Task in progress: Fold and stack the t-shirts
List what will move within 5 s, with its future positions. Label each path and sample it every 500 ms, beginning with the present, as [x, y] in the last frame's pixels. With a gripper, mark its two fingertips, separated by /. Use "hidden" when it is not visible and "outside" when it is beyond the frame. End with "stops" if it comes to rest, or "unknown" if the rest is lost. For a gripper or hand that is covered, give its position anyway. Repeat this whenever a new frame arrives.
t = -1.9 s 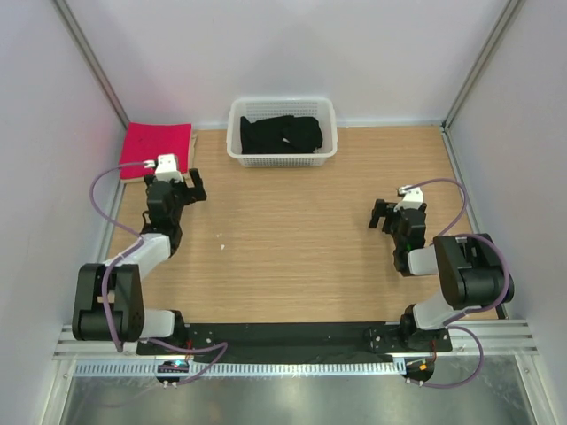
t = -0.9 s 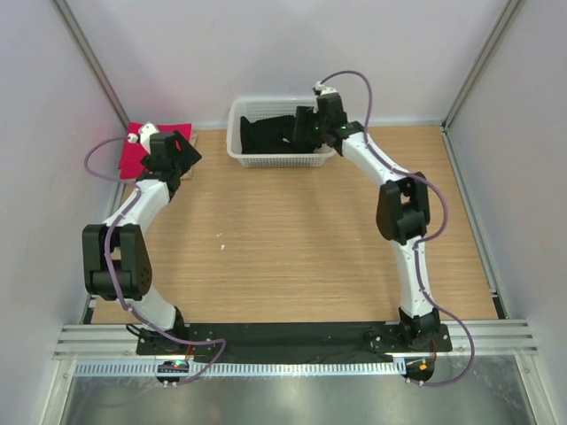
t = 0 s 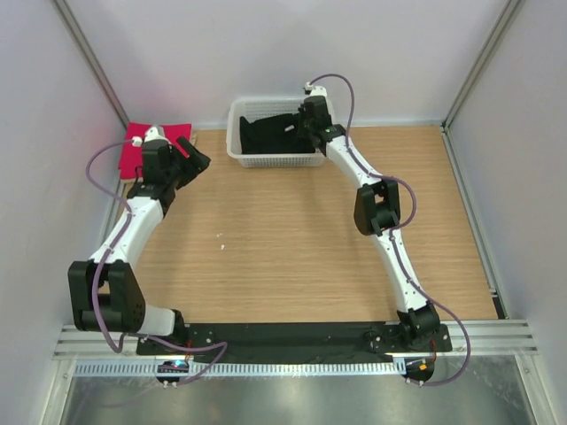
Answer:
black t-shirt with blue star: [279, 134] [307, 79] [320, 194] [325, 243] [325, 243] [325, 243] [325, 243] [325, 243] [300, 224] [208, 229] [189, 208]
robot's left gripper: [192, 173]/[207, 159] [192, 181]/[206, 166] [201, 185]/[216, 175] [260, 209]/[279, 206] [281, 221]/[299, 221] [241, 236]/[260, 231] [274, 281]/[292, 281] [295, 289]/[295, 289] [250, 220]/[250, 220] [132, 167]/[132, 167] [154, 80]/[154, 80]
robot's right gripper: [298, 125]/[301, 125] [310, 31]/[314, 32] [317, 104]/[345, 105] [346, 204]/[369, 209] [342, 219]/[364, 223] [304, 239]/[321, 237] [302, 232]/[319, 230] [310, 233]/[313, 233] [300, 211]/[301, 211] [227, 228]/[227, 228] [219, 195]/[220, 195]

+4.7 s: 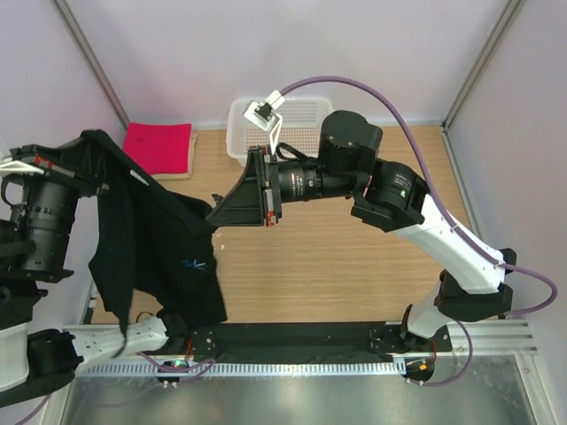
black t-shirt with blue star: [152, 237] [229, 198] [306, 231] [308, 240] [308, 240] [308, 240] [308, 239] [309, 237] [318, 223] [337, 212] [351, 246]
robot's left gripper: [107, 130]/[107, 130] [253, 77]/[253, 77] [351, 164]/[369, 169] [266, 149]/[297, 152] [202, 228]/[230, 220] [212, 236]/[233, 229] [224, 228]/[225, 228] [223, 224]/[223, 224] [211, 194]/[211, 194] [183, 203]/[184, 202] [174, 205]/[185, 198]
robot's right gripper: [205, 220]/[205, 220] [290, 181]/[291, 181] [389, 237]/[389, 237] [376, 243]/[395, 250] [316, 263]/[333, 260] [310, 265]/[320, 262] [316, 255]/[317, 255] [313, 254]/[313, 254] [355, 172]/[355, 172] [464, 124]/[464, 124] [450, 97]/[450, 97]

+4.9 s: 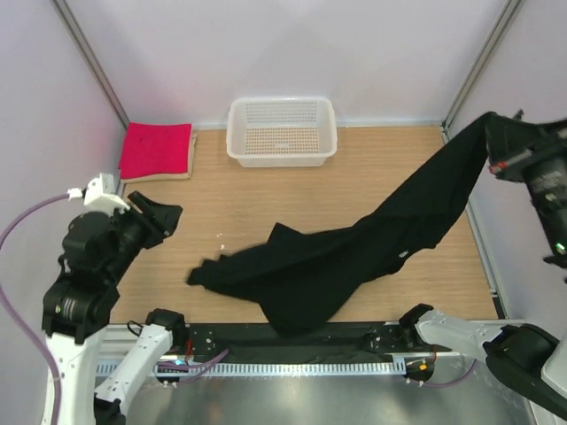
black t-shirt with blue star: [350, 243] [352, 256] [353, 260] [353, 260] [331, 252] [310, 244] [310, 244] [310, 244] [304, 217] [300, 225] [298, 235]
robot's left gripper: [169, 212]/[180, 206] [208, 207]/[232, 196] [259, 260]/[284, 261] [293, 282]/[297, 283] [260, 213]/[260, 213] [193, 192]/[215, 187] [253, 266]/[278, 270] [266, 282]/[280, 284] [249, 216]/[249, 216] [235, 211]/[235, 211] [232, 213]/[249, 214]
robot's right gripper: [479, 106]/[479, 106] [398, 124]/[398, 124] [386, 164]/[402, 169] [388, 194]/[406, 199] [373, 206]/[388, 209] [347, 250]/[363, 250] [338, 279]/[358, 278] [344, 288]/[352, 287] [318, 227]/[320, 227] [330, 223]/[333, 222] [320, 203]/[325, 204]

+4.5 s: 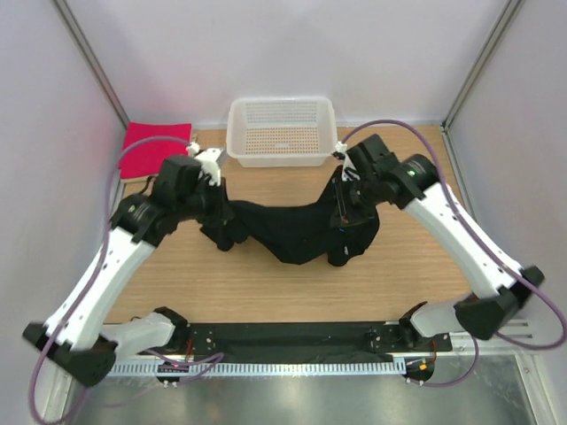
black t-shirt with blue star: [299, 226] [298, 235] [297, 245] [297, 247] [297, 247] [297, 246] [297, 246] [298, 244] [301, 242] [316, 237] [334, 233]
robot's left gripper: [234, 215]/[234, 215] [231, 214]/[249, 215] [244, 252]/[262, 252] [257, 254]/[276, 253] [257, 253]/[276, 252] [256, 252]/[276, 251] [248, 258]/[268, 257] [243, 263]/[264, 263] [243, 265]/[266, 264] [238, 264]/[263, 265] [243, 253]/[259, 255]
robot's right gripper: [331, 224]/[334, 224] [321, 202]/[326, 203] [338, 238]/[350, 237] [322, 267]/[331, 267] [318, 246]/[322, 246] [313, 266]/[328, 266] [295, 267]/[309, 265] [308, 258]/[308, 258] [345, 239]/[345, 239] [393, 177]/[394, 177] [429, 158]/[429, 158]

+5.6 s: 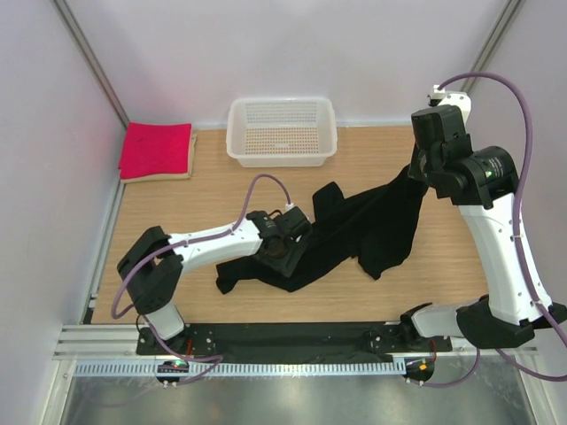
black t-shirt with blue star: [337, 232] [337, 232] [319, 219] [315, 167] [304, 195] [288, 230] stops
robot's left gripper: [268, 264]/[286, 272] [274, 257]/[274, 257] [231, 205]/[231, 205] [199, 128]/[199, 128] [207, 190]/[207, 190] [199, 241]/[222, 239] [211, 231]/[241, 228] [221, 248]/[238, 245] [210, 261]/[236, 250] [210, 263]/[236, 251] [214, 265]/[238, 254]
robot's right gripper: [423, 162]/[423, 162] [426, 163]/[426, 163] [415, 143]/[415, 143] [428, 83]/[428, 84] [362, 180]/[362, 180] [304, 288]/[326, 280] [325, 274]/[350, 272] [317, 306]/[322, 307] [316, 304]/[324, 307] [330, 294]/[330, 294] [369, 262]/[375, 265]

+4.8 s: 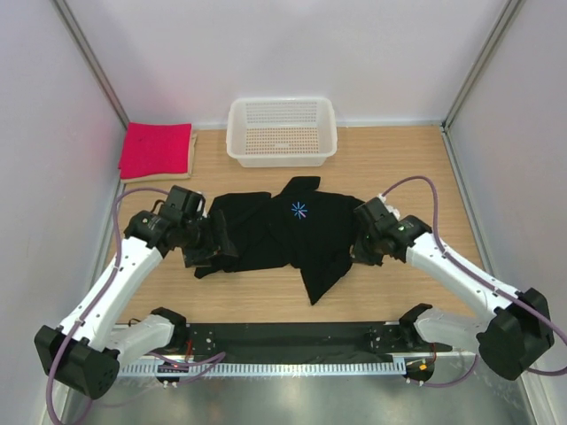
black t-shirt with blue star: [289, 232] [290, 233] [291, 234] [291, 234] [291, 234] [285, 227] [298, 229] [303, 233] [303, 234] [300, 233] [299, 231]
robot's left gripper: [213, 264]/[236, 253] [216, 267]/[239, 257] [219, 270]/[242, 259] [219, 271]/[242, 260] [218, 272]/[242, 261] [206, 277]/[228, 265] [193, 269]/[217, 255] [212, 283]/[233, 271] [229, 262]/[229, 262] [214, 245]/[215, 244] [211, 214]/[235, 210]
robot's right gripper: [352, 260]/[352, 260] [364, 274]/[375, 278] [359, 286]/[365, 289] [359, 285]/[366, 288] [363, 282]/[363, 282] [387, 228]/[387, 228] [445, 196]/[445, 196] [439, 204]/[439, 204] [431, 208]/[431, 208] [430, 208]/[430, 208] [426, 207]/[426, 207]

